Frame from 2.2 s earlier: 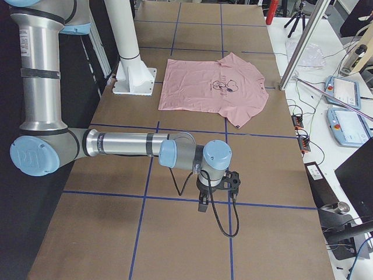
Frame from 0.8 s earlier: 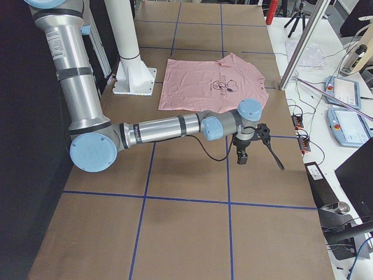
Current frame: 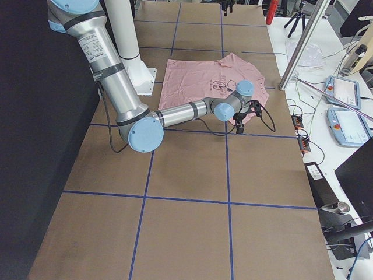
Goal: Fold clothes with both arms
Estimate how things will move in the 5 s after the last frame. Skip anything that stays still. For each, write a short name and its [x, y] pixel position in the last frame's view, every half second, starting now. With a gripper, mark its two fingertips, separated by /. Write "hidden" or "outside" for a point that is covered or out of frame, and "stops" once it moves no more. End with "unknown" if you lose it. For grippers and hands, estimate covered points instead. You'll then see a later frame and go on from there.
robot's right gripper: [234, 120]/[238, 133] [238, 119]/[241, 131] [238, 121]/[241, 132] [235, 121]/[238, 132] [235, 123]/[237, 131] [237, 124]/[237, 126] [239, 119]/[239, 119] [240, 106]/[240, 106] [239, 91]/[239, 92] stops

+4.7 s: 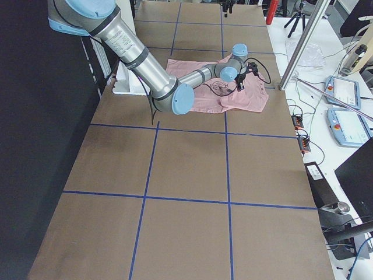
robot's left gripper: [230, 14]/[225, 18] [230, 15]/[225, 18] [231, 16]/[227, 19] [232, 29]/[231, 34] [230, 44]/[230, 50] [231, 49]/[232, 55] [230, 51]/[231, 57] [231, 53]/[231, 58] [231, 56]/[231, 56] [232, 54]/[232, 55] [231, 69]/[231, 69]
robot's right gripper: [239, 91]/[239, 91] [240, 89]/[240, 90] [237, 82]/[239, 90] [229, 82]/[229, 92] [226, 92]/[227, 104] [225, 94]/[227, 106] [225, 93]/[227, 105] [225, 93]/[227, 105] [225, 94]/[227, 105] [225, 94]/[227, 106] [224, 97]/[226, 109]

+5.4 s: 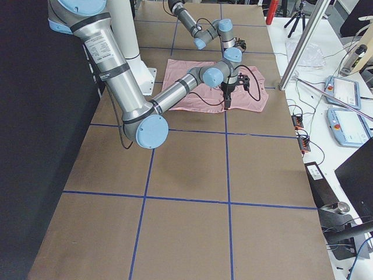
robot's left gripper: [233, 72]/[233, 72] [235, 72]/[235, 72] [235, 70]/[237, 72] [230, 64]/[234, 68] [216, 52]/[218, 56] [204, 40]/[204, 44] [202, 38]/[202, 42] stops
robot's right gripper: [224, 98]/[225, 109] [223, 98]/[225, 110] [223, 99]/[224, 110] [222, 95]/[223, 107] [203, 89]/[201, 100] [178, 89]/[174, 100] [168, 97]/[164, 108] [166, 100]/[162, 111] [164, 101]/[160, 112] [162, 104]/[160, 110] [161, 107]/[161, 107]

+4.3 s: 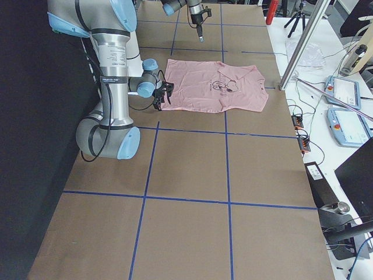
robot's left gripper: [202, 39]/[202, 43] [201, 39]/[201, 43] [201, 39]/[201, 43] [202, 40]/[202, 44] [202, 40]/[202, 44] [202, 40]/[202, 44] [202, 40]/[202, 44] [202, 40]/[202, 44] [202, 41]/[202, 45] [190, 49]/[192, 53] [169, 56]/[172, 62]
robot's right gripper: [163, 102]/[160, 111] [161, 107]/[161, 107] [162, 104]/[160, 109] [162, 102]/[159, 112] [162, 103]/[158, 113] [162, 104]/[158, 113] [161, 106]/[159, 111] [161, 107]/[160, 110] [160, 108]/[160, 109] [162, 105]/[162, 105] [164, 102]/[163, 103]

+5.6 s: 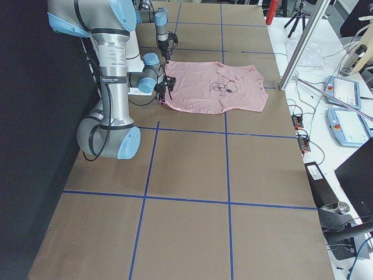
pink T-shirt: [213, 87] [213, 87] [213, 87] [213, 87] [212, 87] [212, 86] [207, 84] [201, 84] [198, 85] [202, 86] [206, 86]
robot's left gripper: [163, 57]/[167, 64] [165, 58]/[169, 64] [166, 59]/[170, 65] [166, 60]/[170, 65] [168, 63]/[168, 63] [168, 61]/[168, 61] [164, 54]/[164, 54] [153, 46]/[153, 46] [155, 46]/[155, 46] [173, 48]/[173, 48] [190, 50]/[191, 51]
robot's right gripper: [164, 101]/[164, 102] [164, 101]/[164, 102] [164, 101]/[164, 102] [164, 101]/[164, 102] [164, 101]/[164, 102] [165, 100]/[164, 101] [160, 93]/[160, 94] [146, 85]/[146, 85] [151, 86]/[151, 86] [178, 85]/[178, 85] [202, 92]/[202, 92]

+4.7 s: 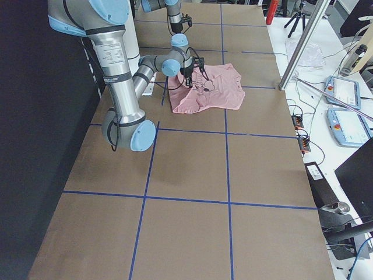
pink T-shirt: [204, 86] [208, 87] [212, 87] [216, 87] stops
robot's left gripper: [182, 49]/[182, 49] [198, 50]/[198, 50] [214, 54]/[214, 54] [220, 56]/[220, 56] [220, 57]/[221, 57] [221, 57]/[221, 57] [222, 57]/[222, 58] [224, 52]/[226, 57] [224, 49]/[227, 54] stops
robot's right gripper: [191, 87]/[191, 87] [209, 93]/[210, 94] [223, 96]/[223, 97] [235, 101]/[235, 102] [239, 102]/[239, 102] [238, 100]/[238, 101] [237, 98]/[238, 102] [232, 90]/[232, 102] [216, 97]/[215, 109] [203, 101]/[203, 112] [201, 103]/[201, 114]

